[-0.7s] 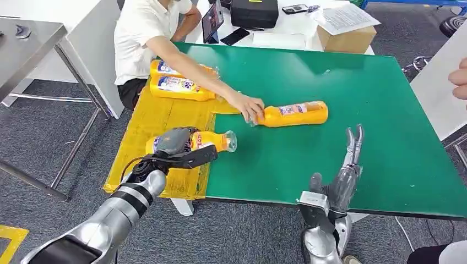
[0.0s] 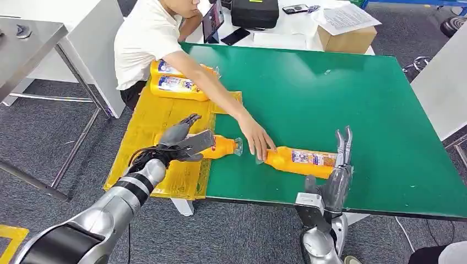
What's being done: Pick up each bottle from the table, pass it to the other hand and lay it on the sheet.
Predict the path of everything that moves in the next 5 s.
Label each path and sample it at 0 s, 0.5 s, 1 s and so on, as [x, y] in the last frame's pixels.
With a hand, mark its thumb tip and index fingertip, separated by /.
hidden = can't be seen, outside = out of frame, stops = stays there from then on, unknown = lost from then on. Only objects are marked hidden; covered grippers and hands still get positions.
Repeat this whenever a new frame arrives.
orange detergent bottle: [303, 161] [301, 163] [300, 163] [300, 163] [300, 163] [297, 160] [300, 156] [297, 155] [266, 159] [250, 160] [230, 167]
orange detergent bottle: [196, 146] [194, 146] [182, 125] [178, 104] stops
left robot hand: [202, 156]/[201, 116] [217, 141]/[197, 99] [216, 127]/[181, 85] [244, 171]/[217, 117] [259, 185]/[236, 125] [262, 185]/[240, 130] [265, 187]/[245, 134] [262, 187]/[240, 133] [231, 195]/[210, 152] [224, 199]/[206, 156] [229, 195]/[208, 150]
right robot hand: [310, 176]/[338, 131] [296, 173]/[336, 136] [282, 176]/[319, 140] [322, 190]/[341, 153] [315, 183]/[329, 145] [312, 177]/[322, 145] [315, 174]/[323, 147] [312, 181]/[318, 153] [276, 188]/[287, 155] [260, 189]/[270, 154] [246, 192]/[247, 159]
human hand on the left: [275, 149]/[266, 160] [243, 144]/[241, 157] [212, 125]/[207, 139] [207, 111]/[199, 120] [166, 139]/[161, 145] stops

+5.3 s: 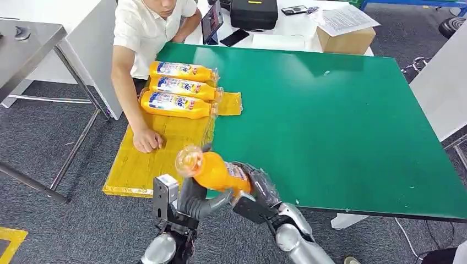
orange detergent bottle: [217, 172] [212, 168] [203, 166] [187, 163] [154, 156] [166, 148] [174, 156] [180, 159] [184, 164] stops
left robot hand: [232, 192]/[209, 145] [235, 175]/[210, 133] [225, 172]/[202, 138] [209, 168]/[186, 142] [174, 158]/[150, 138] [174, 161]/[172, 132] [186, 169]/[194, 142] [203, 177]/[212, 141] [221, 183]/[223, 140] [227, 167]/[206, 118] [231, 155]/[192, 100]
right robot hand: [237, 194]/[232, 163] [225, 198]/[227, 162] [215, 204]/[219, 157] [215, 210]/[225, 154] [261, 208]/[291, 159] [313, 192]/[354, 144] [295, 188]/[328, 137] [290, 189]/[320, 137] [293, 189]/[321, 139] [316, 188]/[341, 143] [333, 187]/[357, 147]
human hand on the left: [163, 141]/[158, 147] [163, 141]/[158, 147] [157, 140]/[151, 146] [147, 135]/[140, 141] [132, 120]/[126, 127] [142, 120]/[137, 131] [142, 120]/[137, 131] [143, 120]/[138, 131] [142, 114]/[137, 123] [138, 80]/[134, 80] [135, 53]/[131, 45]
human hand on the right: outside outside outside outside outside [450, 89]/[438, 100] [464, 99]/[459, 105] outside outside outside outside

